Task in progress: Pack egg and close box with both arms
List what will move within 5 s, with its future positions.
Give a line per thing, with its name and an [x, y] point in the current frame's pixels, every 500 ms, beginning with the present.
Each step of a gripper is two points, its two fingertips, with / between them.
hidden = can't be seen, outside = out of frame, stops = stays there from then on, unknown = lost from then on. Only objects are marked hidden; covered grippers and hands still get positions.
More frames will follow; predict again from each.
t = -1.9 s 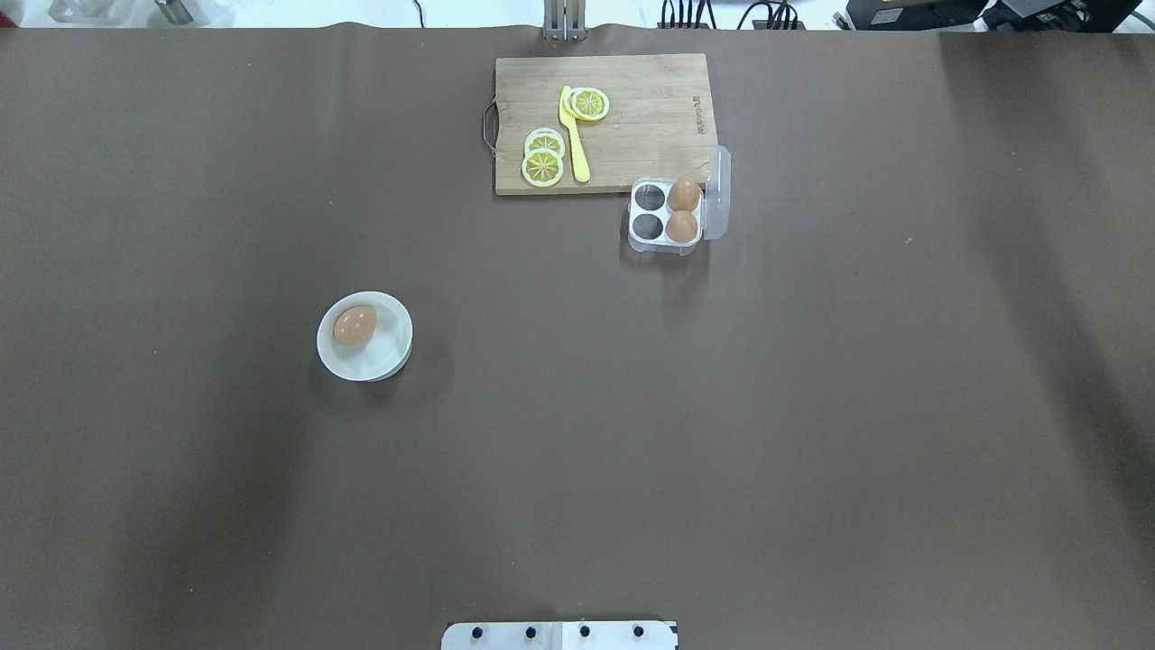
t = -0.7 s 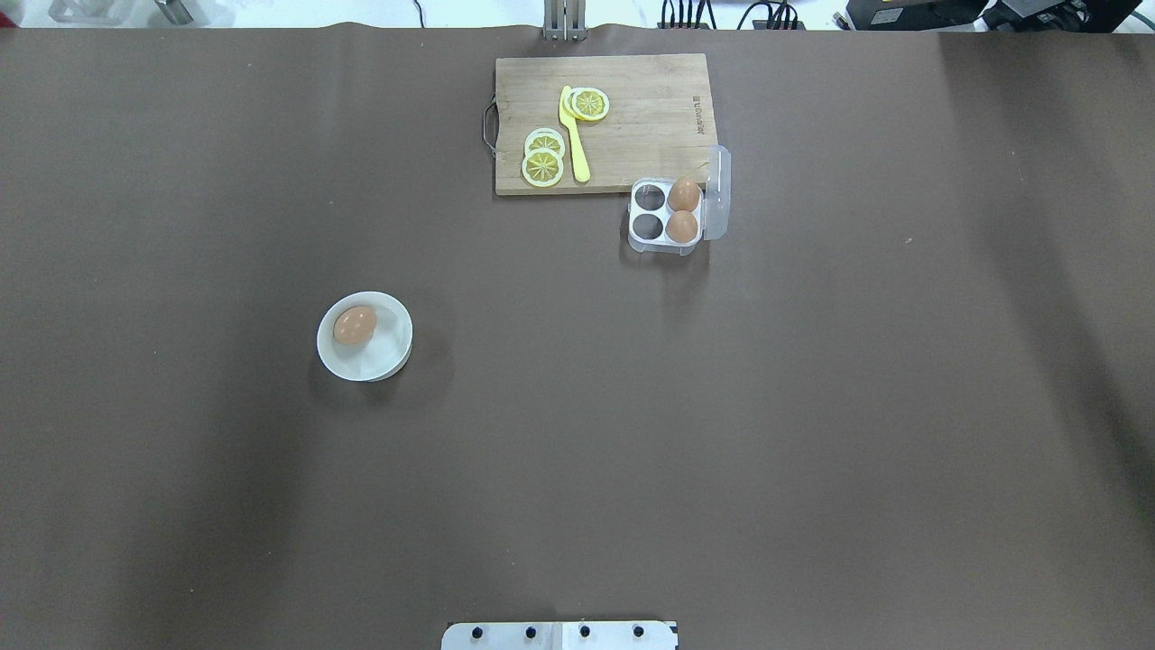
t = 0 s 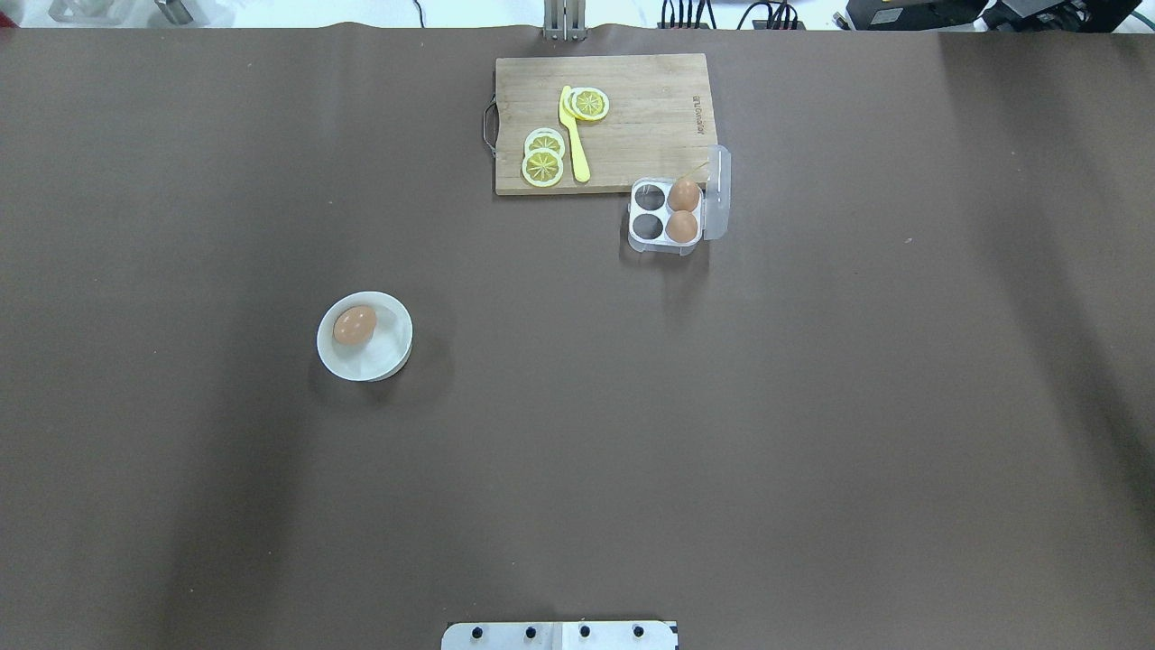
robot's left gripper: outside outside [97, 200]/[155, 215] [277, 284]/[324, 317] [315, 304]/[355, 334] [334, 315]/[371, 343] [342, 311]/[377, 338] [345, 311]/[380, 337] [349, 320]/[383, 346] stops
robot's right gripper: outside outside [1115, 245]/outside [1099, 249]/[1153, 230] [1090, 256]/[1144, 236] stops

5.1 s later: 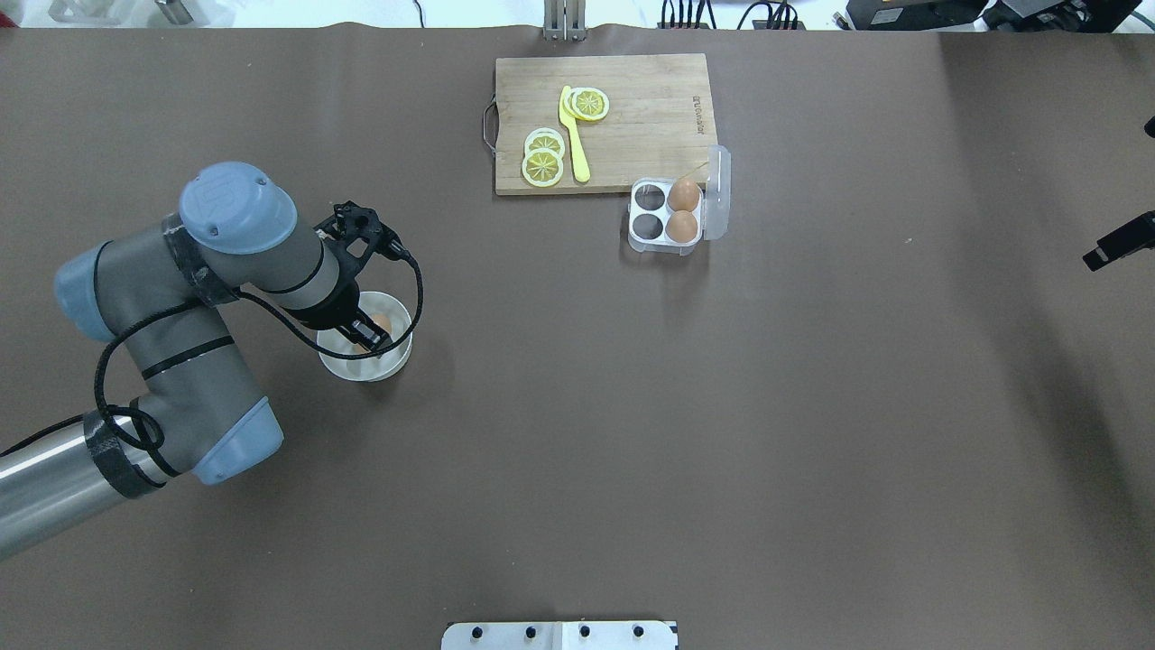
brown egg: [372, 332] [378, 327] [419, 271] [489, 214] [580, 180] [626, 180] [638, 185] [644, 191] [650, 198] [651, 209] [650, 220]
robot's left gripper: [353, 328]/[381, 349] [362, 326]/[385, 344] [398, 277]/[422, 295] [467, 215]/[489, 232] [562, 178]/[587, 196] [617, 182]/[642, 199] [638, 186]/[664, 202] [631, 191]/[656, 207] [631, 194]/[656, 210] [626, 191]/[666, 218] [617, 171]/[671, 202]
robot's right gripper: [1092, 263]/[1145, 243] [1092, 263]/[1145, 243] [1092, 263]/[1146, 244] [1092, 264]/[1146, 245] [1088, 268]/[1140, 251] [1083, 274]/[1133, 259] stops

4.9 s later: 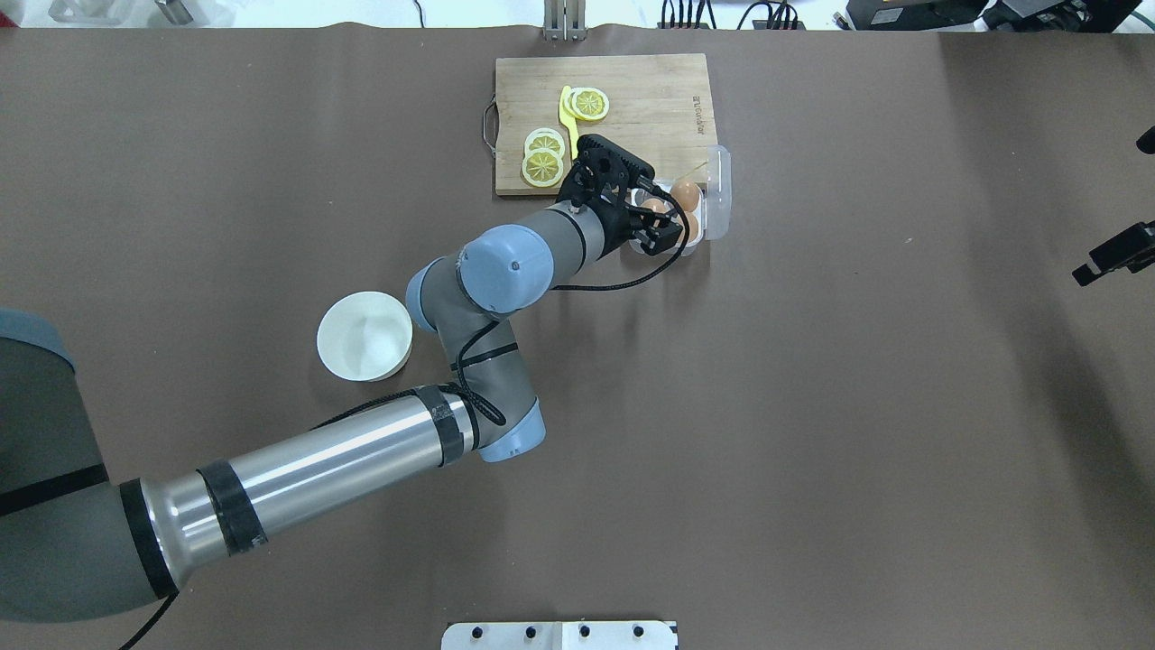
robot's left gripper: [618, 179]/[671, 211] [564, 124]/[616, 143] [380, 101]/[433, 108] [135, 101]/[194, 91] outside/[27, 102] outside outside outside outside outside outside
robot's right gripper: [1081, 278]/[1129, 267] [1071, 264]/[1121, 254] [1016, 217]/[1069, 213] [903, 187]/[961, 184] [794, 212]/[835, 213] [740, 204]/[740, 204] [684, 185]/[684, 185] [751, 142]/[751, 142] [970, 136]/[979, 138] [1108, 190]/outside outside

